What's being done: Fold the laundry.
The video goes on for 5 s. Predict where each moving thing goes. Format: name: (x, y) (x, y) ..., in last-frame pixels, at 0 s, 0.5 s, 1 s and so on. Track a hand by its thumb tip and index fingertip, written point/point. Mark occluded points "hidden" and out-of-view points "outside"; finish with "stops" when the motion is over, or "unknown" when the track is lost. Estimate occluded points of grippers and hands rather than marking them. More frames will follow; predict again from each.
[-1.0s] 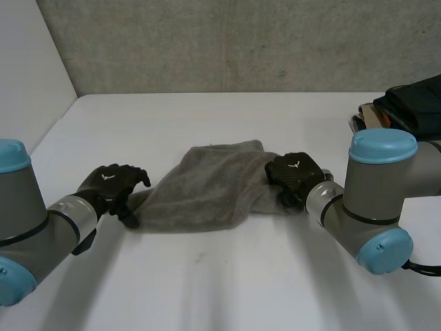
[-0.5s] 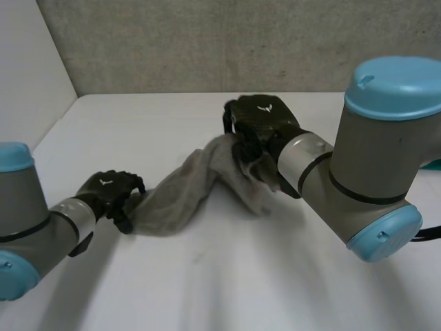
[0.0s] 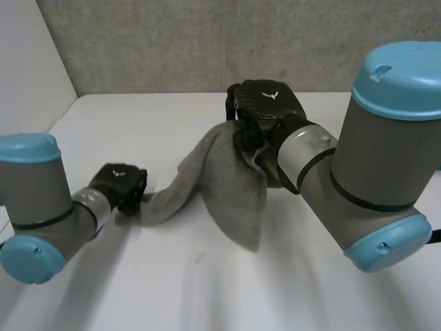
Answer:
grey towel: (217, 183) (193, 248) (196, 246) (225, 183) (266, 124) (252, 174) (233, 157) (214, 102) (218, 127) (222, 152) (225, 170)
left robot hand: (130, 212)/(141, 197) (132, 148)/(137, 139) (127, 164)/(133, 153) (128, 147)/(138, 118) (146, 149)/(159, 91) (182, 179)/(189, 131) (185, 151)/(191, 121) (141, 83)/(148, 69) (140, 129)/(148, 114) (139, 175)/(148, 160) (145, 196)/(158, 174)
right robot hand: (240, 142)/(231, 122) (205, 283)/(172, 210) (244, 197)/(220, 154) (235, 143)/(223, 123) (268, 88)/(256, 67) (255, 125)/(240, 104) (258, 123)/(241, 100) (296, 114)/(280, 93) (288, 110)/(274, 92) (280, 106)/(268, 91) (289, 141)/(277, 124)

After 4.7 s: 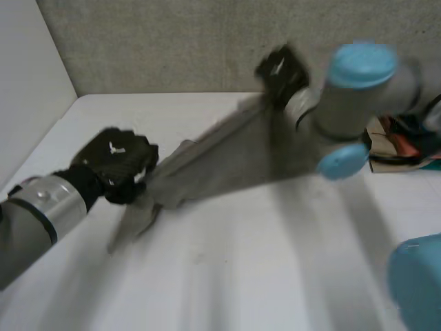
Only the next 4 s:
grey towel: (224, 162) (226, 175) (232, 169) (237, 156) (250, 176) (239, 148) (207, 76) (221, 161) (221, 171)
left robot hand: (139, 194)/(148, 178) (149, 198)/(164, 172) (142, 221)/(162, 175) (151, 234)/(165, 195) (136, 185)/(142, 166) (110, 115)/(115, 100) (96, 50)/(101, 33) (101, 140)/(106, 128) (99, 158)/(103, 146)
right robot hand: (277, 105)/(266, 91) (297, 164)/(285, 147) (289, 145)/(278, 125) (272, 90)/(263, 68) (309, 135)/(294, 114) (326, 154)/(309, 134) (308, 118)/(296, 97) (312, 179)/(289, 149) (306, 184)/(287, 169)

